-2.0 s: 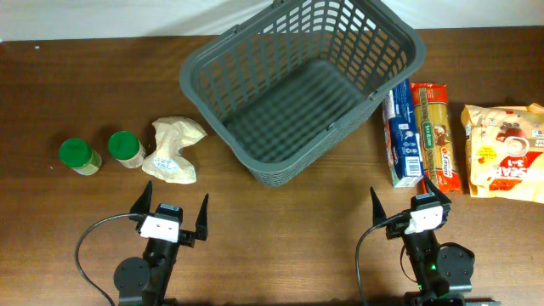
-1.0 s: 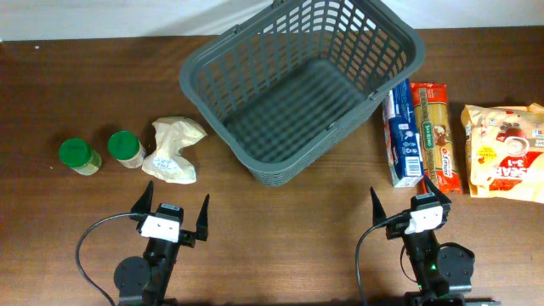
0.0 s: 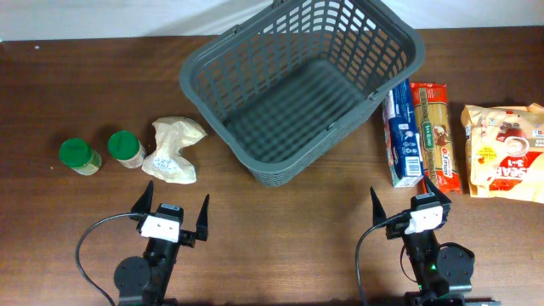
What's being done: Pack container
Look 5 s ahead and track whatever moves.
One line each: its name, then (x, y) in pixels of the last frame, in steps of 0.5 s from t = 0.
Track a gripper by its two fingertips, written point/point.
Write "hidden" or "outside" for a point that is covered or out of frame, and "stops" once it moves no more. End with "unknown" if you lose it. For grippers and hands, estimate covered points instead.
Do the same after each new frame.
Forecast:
robot's left gripper: (159, 186)/(204, 196) (159, 186)/(204, 196) (159, 186)/(204, 196) (187, 188)/(227, 211) (168, 176)/(214, 196) (131, 93)/(187, 110) (142, 74)/(194, 90) (203, 106)/(203, 106) (262, 162)/(262, 162) (301, 187)/(301, 187) (301, 183)/(301, 183)
robot's right gripper: (375, 190)/(419, 178) (375, 190)/(419, 178) (375, 190)/(419, 178) (375, 190)/(419, 178) (367, 200)/(409, 183) (402, 155)/(457, 138) (398, 96)/(445, 83) (431, 50)/(431, 50) (405, 46)/(405, 46) (389, 54)/(389, 54) (385, 72)/(385, 72)

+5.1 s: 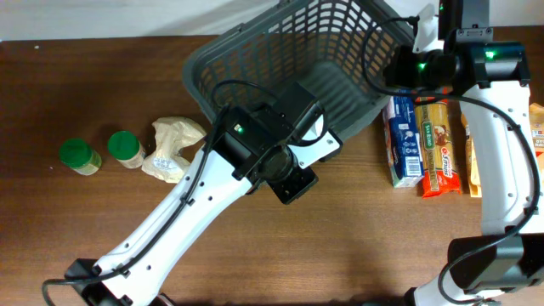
grey plastic basket: (303, 86) (313, 77) (317, 76) (321, 74) (321, 72) (310, 72) (300, 71) stops
robot's left gripper: (299, 181)/(299, 181) (274, 159)/(274, 159) (251, 139)/(251, 139) (191, 121)/(191, 121) (160, 121)/(160, 121) (160, 121)/(160, 121) (160, 122)/(160, 122) (145, 123)/(145, 123) (139, 119)/(140, 119) (138, 116)/(140, 117) (147, 116)/(149, 117)
robot's right gripper: (385, 76)/(385, 76) (385, 88)/(385, 88) (385, 91)/(385, 91) (416, 32)/(416, 32) (467, 47)/(467, 47) (428, 54)/(428, 54) (410, 54)/(410, 54) (489, 56)/(489, 56) (497, 109)/(537, 132) (471, 142)/(511, 158) (471, 141)/(512, 152)

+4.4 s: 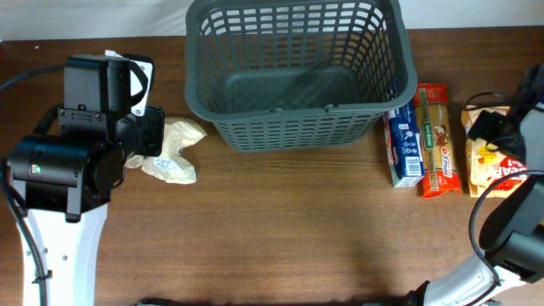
beige and red Nescafe bag: (507, 152) (509, 151) (510, 150) (511, 150) (511, 150) (510, 134) (501, 129) (489, 135) (488, 134) (486, 129) (484, 124)
robot's left gripper: (138, 116)/(140, 117) (145, 116)/(147, 116) (151, 117)/(153, 117) (152, 117)/(154, 117) (152, 117)/(154, 117) (152, 117)/(154, 117) (152, 117)/(154, 117) (152, 118)/(154, 118) (152, 118)/(154, 118) (158, 118)/(160, 119) (159, 118)/(161, 119)
robot's right gripper: (475, 138)/(515, 157) (467, 142)/(508, 154) (465, 154)/(506, 163) (487, 155)/(492, 156) (490, 156)/(490, 156) (491, 144)/(491, 144) (485, 111)/(485, 111) (498, 118)/(523, 131) (507, 134)/(542, 154) (488, 135)/(517, 154) (499, 139)/(499, 139)

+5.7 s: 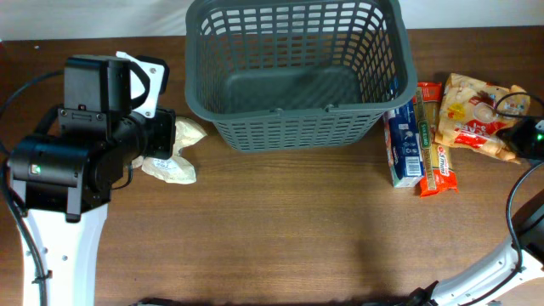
robot's right gripper: (500, 131)/(500, 131) (534, 98)/(534, 98) (541, 92)/outside (520, 93)/outside (497, 114)/(523, 140) (500, 128)/(500, 128) (497, 127)/(497, 127) (528, 93)/(528, 93) (513, 79)/(532, 98) (476, 100)/(500, 121) (473, 108)/(500, 131)

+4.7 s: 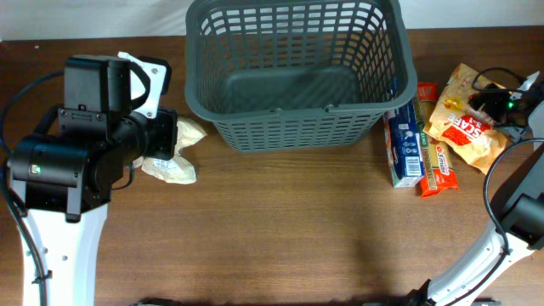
beige and red Nescafe bag: (473, 117) (474, 117) (475, 116) (475, 117) (475, 116) (475, 116) (487, 111) (497, 81) (505, 47) (478, 23) (380, 43)
robot's right gripper: (472, 103)/(498, 126) (473, 110)/(500, 133) (481, 119)/(492, 129) (480, 119)/(500, 138) (486, 124)/(486, 124) (488, 121)/(488, 122) (507, 107)/(507, 107) (527, 79)/(528, 79) outside outside (387, 9)/(388, 9)

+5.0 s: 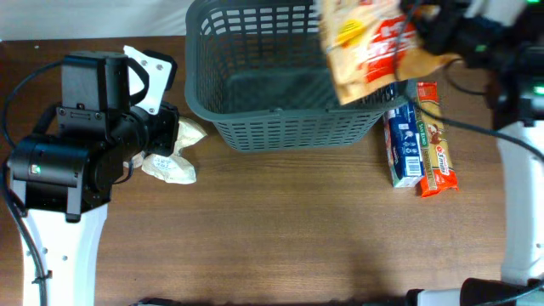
beige and red Nescafe bag: (382, 41) (344, 68) (320, 89) (318, 98) stops
red spaghetti packet: (433, 139) (433, 139) (433, 139) (433, 139) (432, 139) (432, 139) (432, 139) (432, 134) (475, 52) (392, 32) (327, 32)
robot's left gripper: (163, 110)/(168, 112) (163, 110)/(168, 112) (163, 114)/(168, 116) (143, 112)/(157, 116) (139, 107)/(155, 111) (138, 107)/(156, 112) (143, 110)/(161, 115) (144, 111)/(161, 116) (144, 111)/(161, 116) (144, 111)/(161, 116) (144, 116)/(161, 121)
robot's right gripper: (394, 6)/(395, 6) (333, 49)/(334, 49) (317, 60)/(340, 63) (426, 6)/(459, 15) (487, 67)/(517, 83) (425, 123)/(451, 133) (418, 134)/(438, 139) (433, 134)/(434, 134) (482, 43)/(483, 44) (380, 21)/(380, 21) (323, 21)/(323, 21)

